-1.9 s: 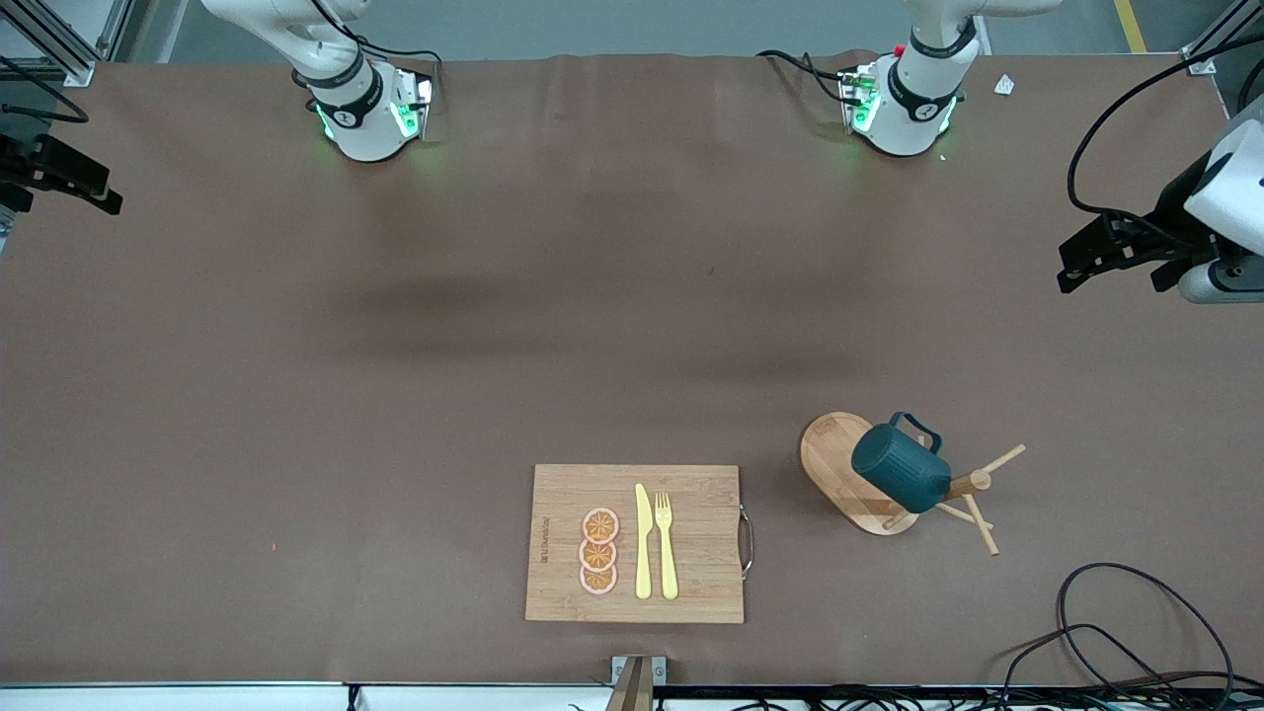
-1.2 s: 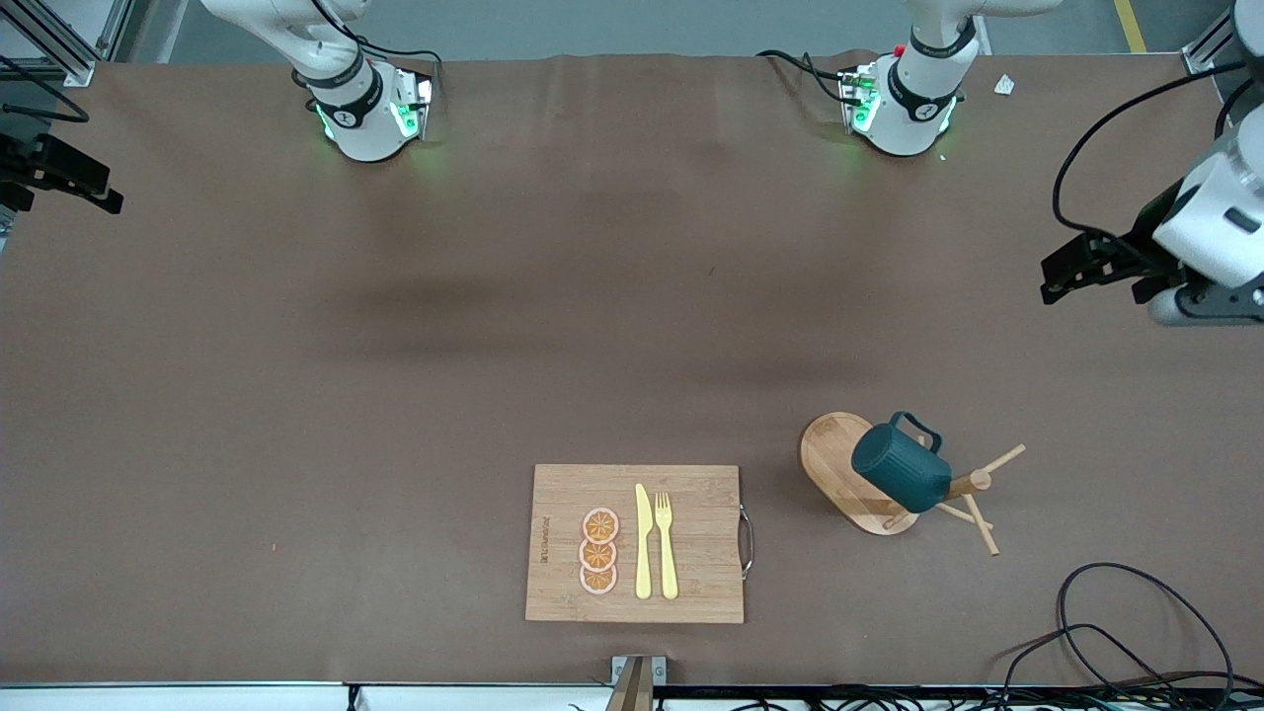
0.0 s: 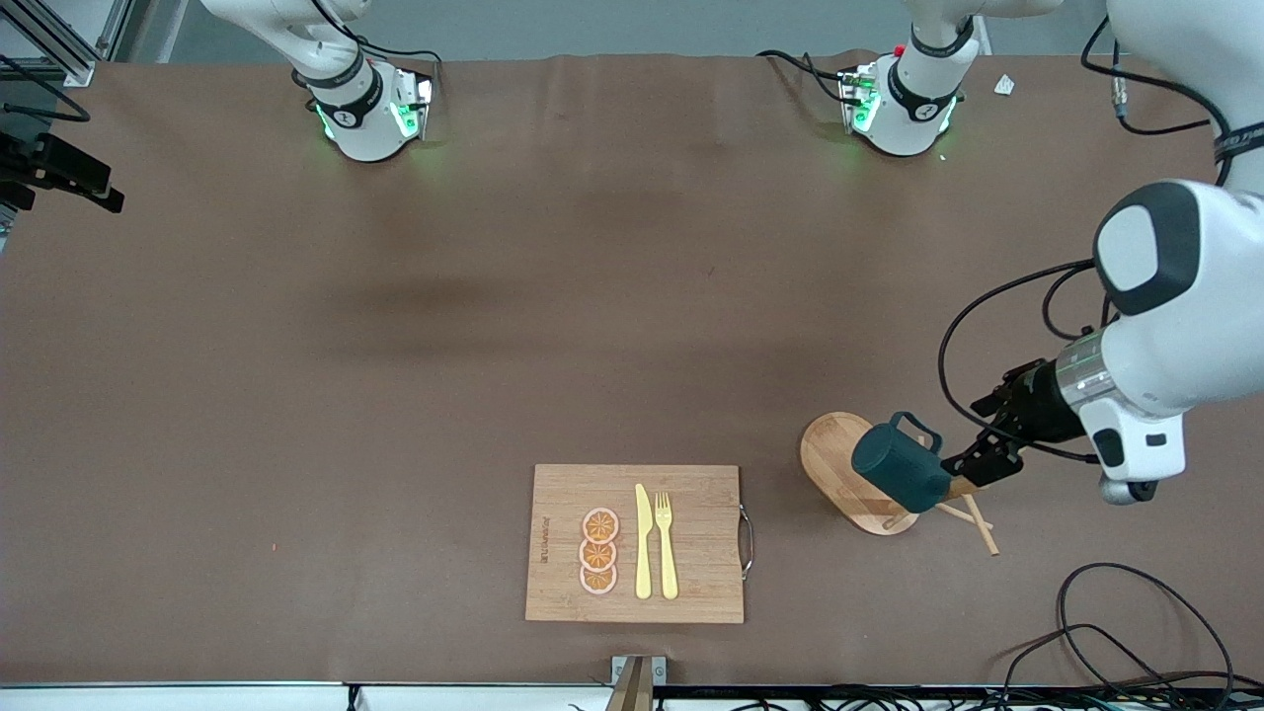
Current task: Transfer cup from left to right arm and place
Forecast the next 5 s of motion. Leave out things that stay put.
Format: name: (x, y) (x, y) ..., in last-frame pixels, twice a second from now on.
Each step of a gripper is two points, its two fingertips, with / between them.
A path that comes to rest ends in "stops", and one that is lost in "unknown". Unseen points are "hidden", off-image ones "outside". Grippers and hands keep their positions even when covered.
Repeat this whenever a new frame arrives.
dark teal mug: (901, 464) (900, 464) (897, 471) (893, 474) (869, 466) (833, 435) (775, 407) (658, 397) (585, 370) (576, 364) (567, 358)
robot's left gripper: (949, 468)/(975, 414) (896, 501)/(916, 446) (885, 505)/(904, 450) (883, 506)/(901, 456) (853, 499)/(870, 450) (834, 467)/(848, 413) (759, 435)/(784, 388) (618, 397)/(665, 371) (552, 369)/(605, 359) (531, 369)/(581, 369) (537, 364)/(584, 365)
robot's right gripper: (34, 202)/(118, 205) (35, 202)/(118, 204) (35, 202)/(118, 204) (35, 202)/(118, 204) (35, 202)/(118, 204) (35, 201)/(118, 204) (37, 200)/(119, 202) (33, 199)/(116, 202) (35, 216)/(116, 220) (58, 260)/(134, 266) (72, 283)/(146, 288)

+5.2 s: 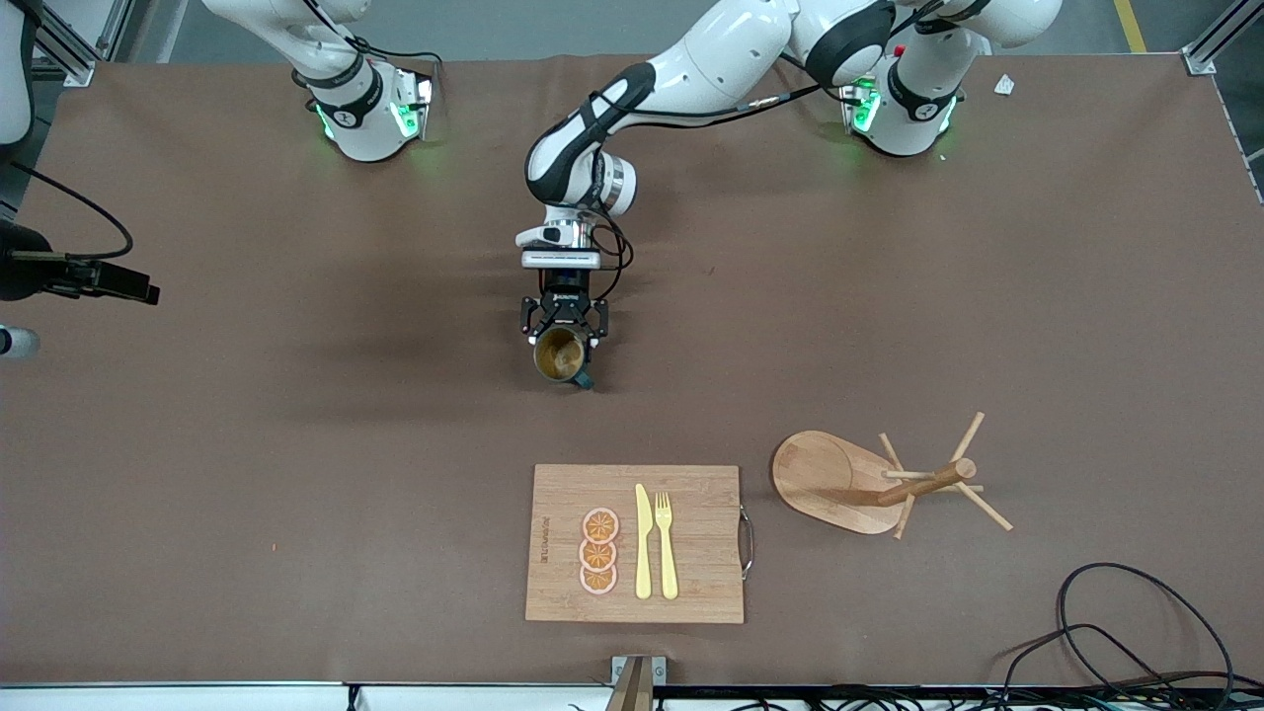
dark teal mug: (563, 355) (561, 349) (560, 342) (559, 336) (559, 336) (559, 336) (559, 336) (559, 336) (555, 337) (549, 339) (499, 344)
robot's left gripper: (541, 360)/(586, 361) (534, 343)/(584, 345) (528, 311)/(579, 301) (553, 306)/(615, 289) (724, 379)/(801, 369) (885, 382)/(965, 377) (991, 347)/(1073, 343) (1053, 339)/(1135, 335) (1091, 337)/(1175, 336) (1082, 319)/(1171, 316) (1085, 317)/(1173, 314)
robot's right gripper: (81, 290)/(153, 296) (78, 293)/(149, 300) (106, 285)/(171, 311) (203, 306)/(255, 343) (328, 304)/(369, 348) (471, 279)/(503, 320) (516, 284)/(535, 329) (545, 279)/(553, 325) (551, 292)/(553, 316) (543, 310)/(544, 312) (486, 324)/(488, 326)

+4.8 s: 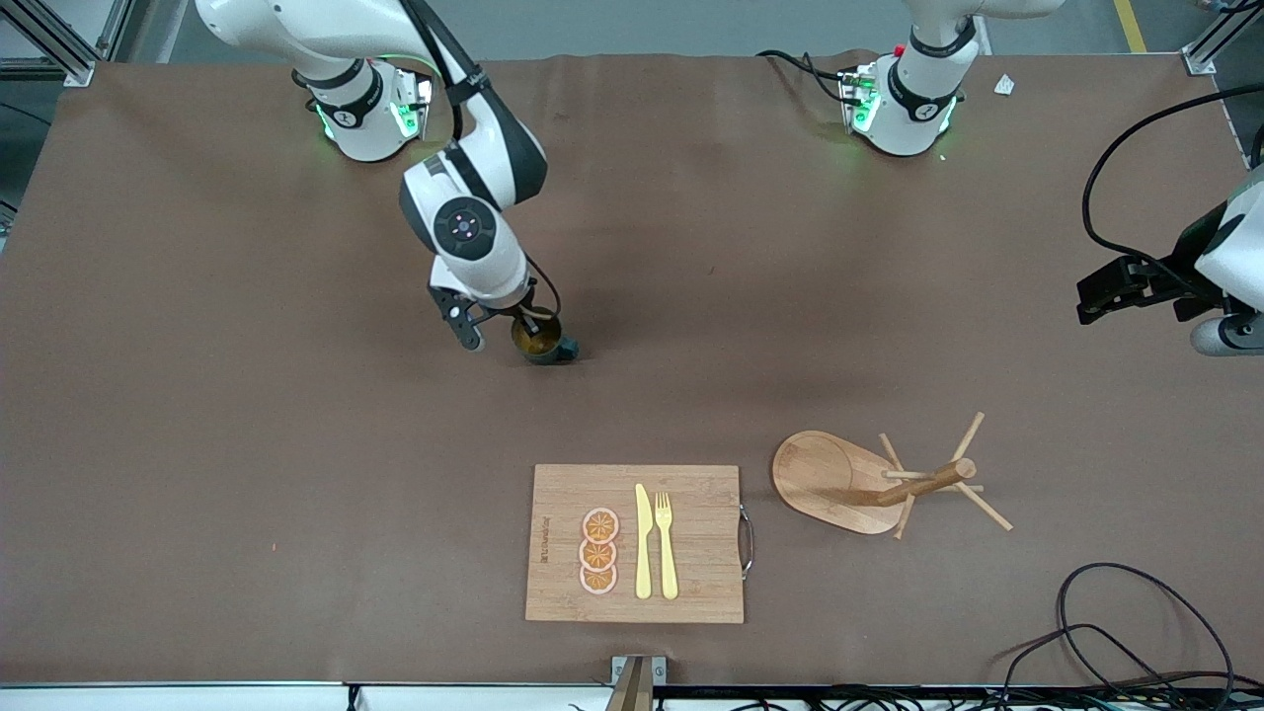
dark teal mug: (543, 338) (455, 349) (352, 343) (317, 354) (282, 365) (249, 378) stops
robot's left gripper: (1084, 317)/(1173, 314) (1081, 317)/(1169, 314) (1074, 316)/(1159, 314) (1069, 315)/(1154, 314) (1074, 316)/(1159, 314) (1085, 314)/(1170, 310) (1085, 314)/(1170, 310) (1083, 311)/(1167, 307) (1073, 282)/(1153, 279) stops
robot's right gripper: (525, 314)/(526, 316) (428, 335)/(430, 337) (307, 345)/(310, 344) (225, 366)/(227, 363) (233, 385)/(233, 383) (239, 393)/(238, 390) (251, 399)/(250, 397) (262, 404)/(250, 389) (254, 403)/(239, 354) (227, 411)/(241, 353) (182, 377)/(236, 331)

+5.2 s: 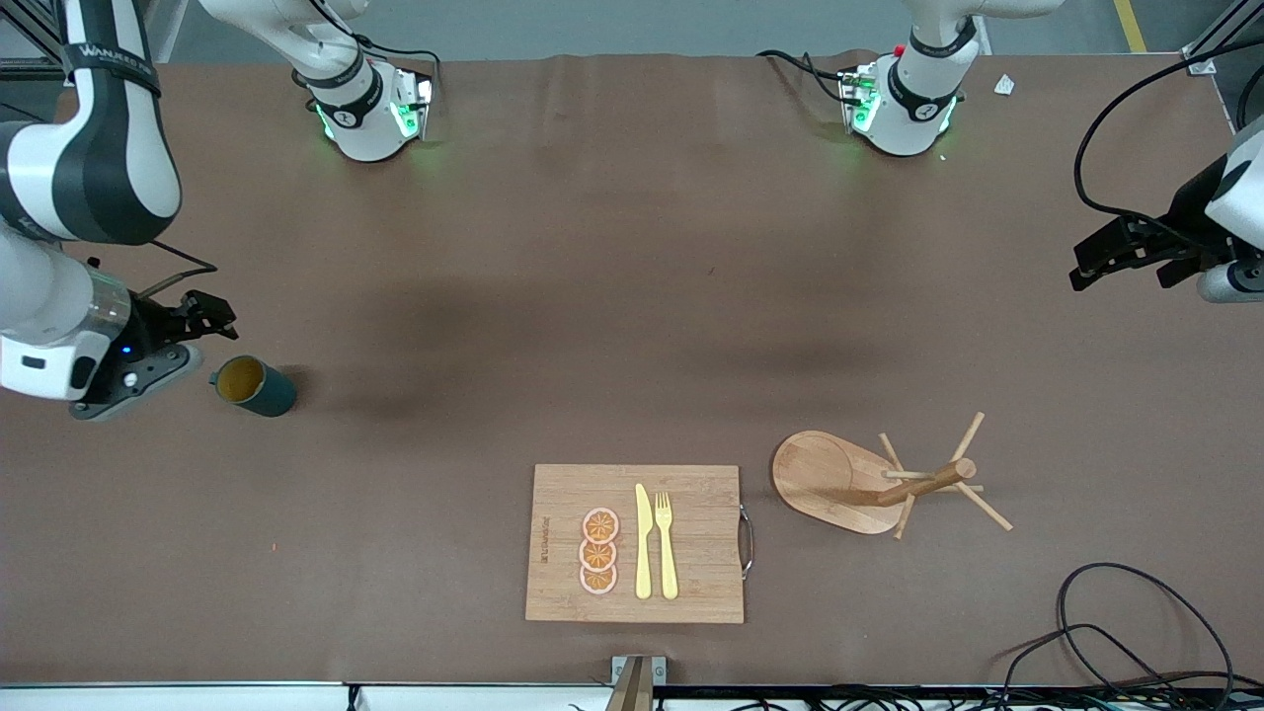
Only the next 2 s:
robot's right gripper: (166, 370)/(229, 334) (126, 337)/(199, 321) (83, 283)/(162, 277) (59, 236)/(139, 239) (52, 216)/(133, 220)

